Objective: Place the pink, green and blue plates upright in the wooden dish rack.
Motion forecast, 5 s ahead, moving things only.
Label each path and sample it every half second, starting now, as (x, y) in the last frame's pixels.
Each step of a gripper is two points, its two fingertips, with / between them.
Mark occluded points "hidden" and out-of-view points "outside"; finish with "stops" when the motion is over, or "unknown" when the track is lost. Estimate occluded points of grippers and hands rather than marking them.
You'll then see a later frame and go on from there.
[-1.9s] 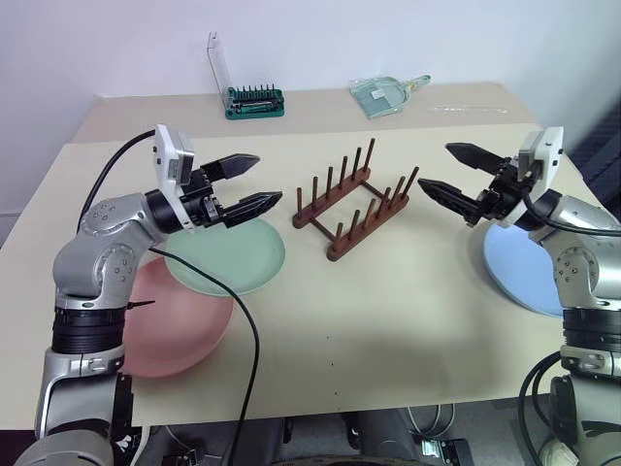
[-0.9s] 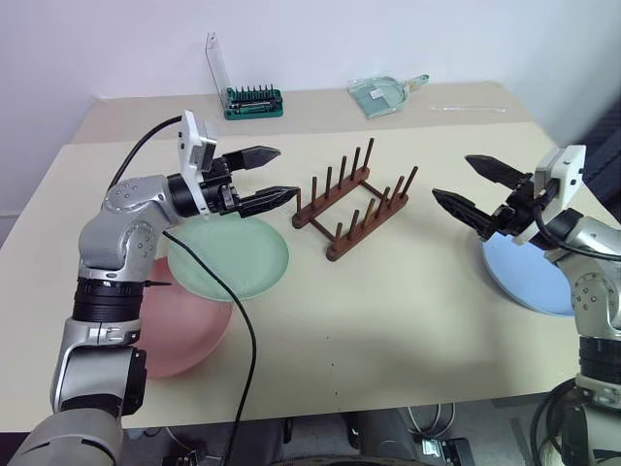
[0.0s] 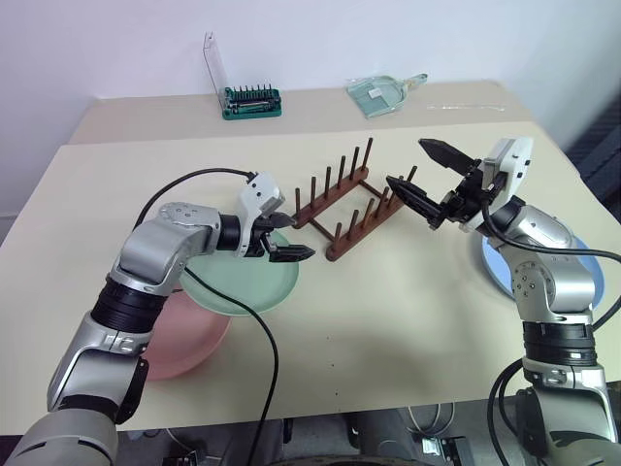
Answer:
wooden dish rack: (354, 202) (354, 202) (354, 202) (354, 202) (354, 202) (354, 202) (354, 202) (346, 197) (356, 192) (371, 205) (391, 226)
left gripper: (296, 221)/(315, 252) (286, 198)/(310, 224) (310, 183)/(340, 207) (310, 224)/(334, 250) (317, 234)/(339, 258) (325, 238)/(346, 263) (328, 243)/(346, 262) (327, 246)/(335, 252) (329, 243)/(335, 249) (325, 251)/(332, 259) (337, 263)/(344, 275)
right gripper: (418, 141)/(385, 177) (416, 149)/(383, 183) (413, 145)/(381, 178) (416, 143)/(382, 175) (417, 142)/(383, 174) (418, 144)/(384, 176) (420, 146)/(385, 178) (422, 144)/(387, 176) (449, 126)/(410, 156) (464, 120)/(422, 148) (467, 118)/(426, 146)

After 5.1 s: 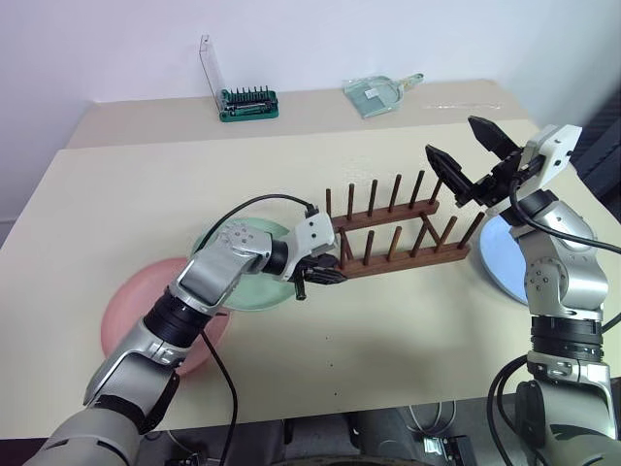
wooden dish rack: (396, 230) (393, 248) (397, 254) (397, 255) (393, 252) (393, 253) (395, 253) (397, 253) (399, 247) (398, 232) (392, 217)
green plate: (246, 264) (249, 263) (250, 263) (251, 263) (252, 263) (253, 263) (257, 263) (258, 263) (259, 261) (258, 258) (257, 253)
left gripper: (341, 266)/(347, 279) (336, 278)/(343, 290) (336, 265)/(346, 299) (327, 245)/(339, 285) (305, 219)/(319, 255) (312, 229)/(324, 261) (330, 270)/(334, 276) (340, 292)/(344, 297) (341, 281)/(344, 285) (340, 264)/(344, 267) (339, 250)/(342, 254)
right gripper: (468, 117)/(426, 146) (469, 116)/(426, 145) (469, 118)/(426, 145) (465, 121)/(426, 148) (463, 143)/(434, 174) (477, 226)/(466, 268) (454, 292)/(449, 307) (431, 302)/(428, 306) (422, 289)/(419, 292) (414, 270)/(412, 273) (409, 250)/(407, 253)

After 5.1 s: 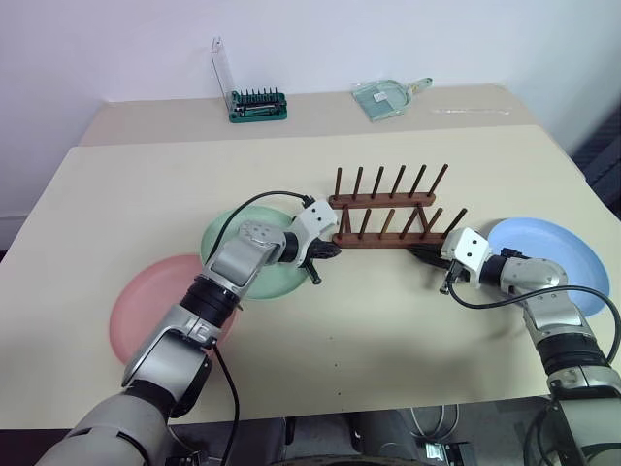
wooden dish rack: (391, 214) (392, 204) (388, 198) stops
left gripper: (339, 248)/(342, 251) (339, 237)/(342, 241) (340, 231)/(343, 235) (329, 221)/(338, 236) (316, 207)/(333, 237) (286, 180)/(307, 212) (200, 177)/(219, 207) (106, 248)/(128, 265) (105, 288)/(127, 292) (102, 317)/(126, 318) (109, 317)/(140, 318)
right gripper: (408, 246)/(407, 249) (408, 239)/(407, 242) (402, 232)/(400, 235) (411, 223)/(402, 238) (424, 213)/(406, 242) (435, 197)/(410, 230) (420, 193)/(397, 228) (398, 201)/(383, 240) (390, 217)/(381, 262) stops

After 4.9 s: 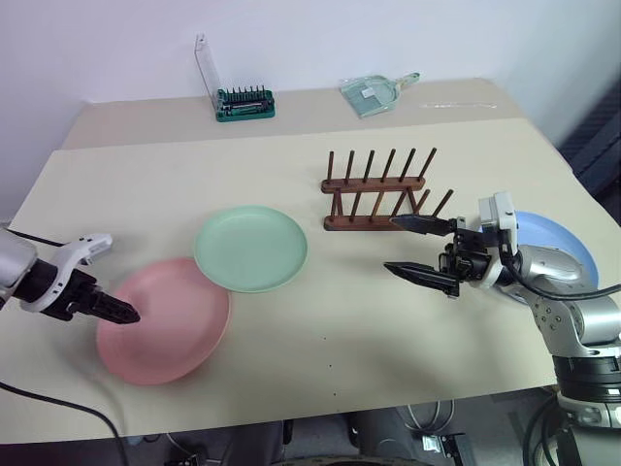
pink plate: (169, 317) (169, 317) (169, 326) (168, 282) (244, 150) (300, 76) (354, 75) (369, 78) (376, 76) (395, 72) (481, 19)
green plate: (256, 249) (256, 249) (264, 247) (269, 242) stops
left gripper: (109, 317)/(141, 318) (111, 316)/(138, 317) (119, 308)/(129, 308) (115, 269)/(121, 268) (195, 170)/(200, 166) (242, 113)/(247, 111) (283, 108)/(288, 106) (295, 107)/(300, 105) (302, 105)/(308, 103) (288, 107)/(328, 95) (241, 110)/(276, 125)
right gripper: (389, 219)/(383, 264) (391, 217)/(383, 261) (393, 215)/(385, 259) (394, 212)/(384, 255) (406, 176)/(386, 226) (383, 138)/(368, 188) (358, 140)/(355, 179) (352, 144)/(353, 171) (354, 150)/(357, 161) (368, 149)/(372, 153) (445, 60)/(434, 65)

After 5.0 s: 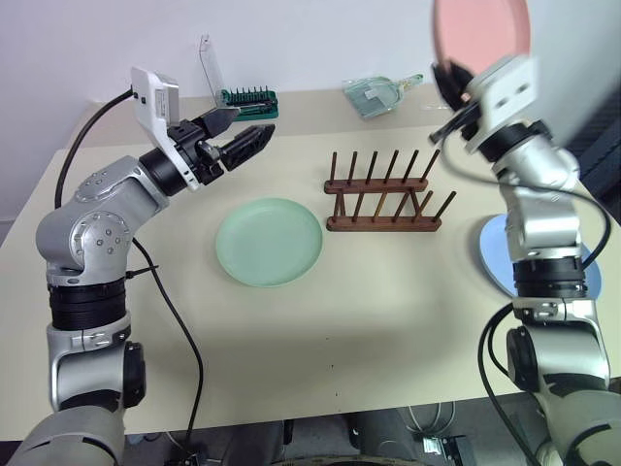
pink plate: (481, 19) (486, 80) (490, 110) (494, 98) (482, 120) (469, 149) (453, 158) (447, 162) stops
left gripper: (241, 110)/(276, 125) (241, 134)/(265, 170) (238, 131)/(261, 175) (239, 131)/(260, 174) (240, 130)/(260, 173) (240, 129)/(261, 171) (242, 130)/(262, 173) (241, 130)/(262, 171) (233, 126)/(257, 160) (225, 134)/(251, 163) (198, 169)/(228, 177)
right gripper: (445, 60)/(434, 65) (511, 43)/(508, 49) (521, 71)/(518, 78) (532, 58)/(529, 65) (517, 83)/(515, 89) (501, 110)/(498, 120) (499, 97)/(492, 121) (526, 68)/(516, 95) (553, 52)/(547, 73) (488, 92)/(486, 126) (446, 139)/(440, 185)

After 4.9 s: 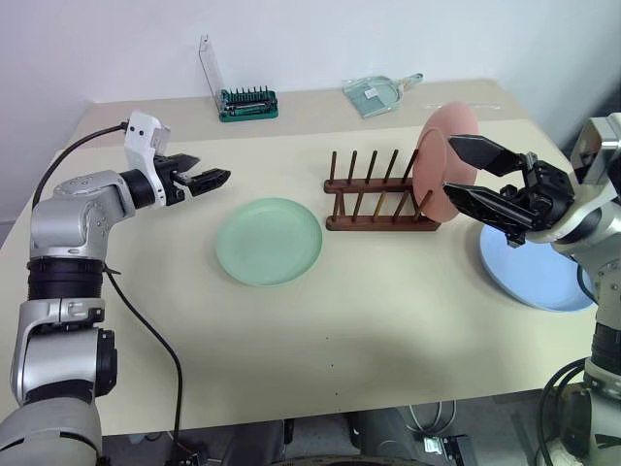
green plate: (269, 242) (269, 242) (269, 242) (269, 242) (269, 242) (272, 245) (274, 209) (281, 113) (293, 29) (330, 28) (363, 32)
left gripper: (201, 159)/(231, 173) (187, 207)/(216, 196) (193, 214)/(222, 200) (201, 226)/(231, 221) (209, 232)/(239, 234) (222, 238)/(236, 237) (227, 212)/(235, 211) (233, 143)/(240, 141) (244, 84)/(250, 81) (273, 84)/(278, 81) (296, 87)/(301, 84)
right gripper: (447, 139)/(442, 185) (439, 139)/(432, 185) (427, 150)/(422, 200) (426, 150)/(421, 198) (428, 149)/(422, 194) (431, 149)/(424, 192) (420, 134)/(409, 182) (389, 95)/(368, 160) (351, 87)/(337, 151) (342, 97)/(342, 146) (345, 101)/(349, 130)

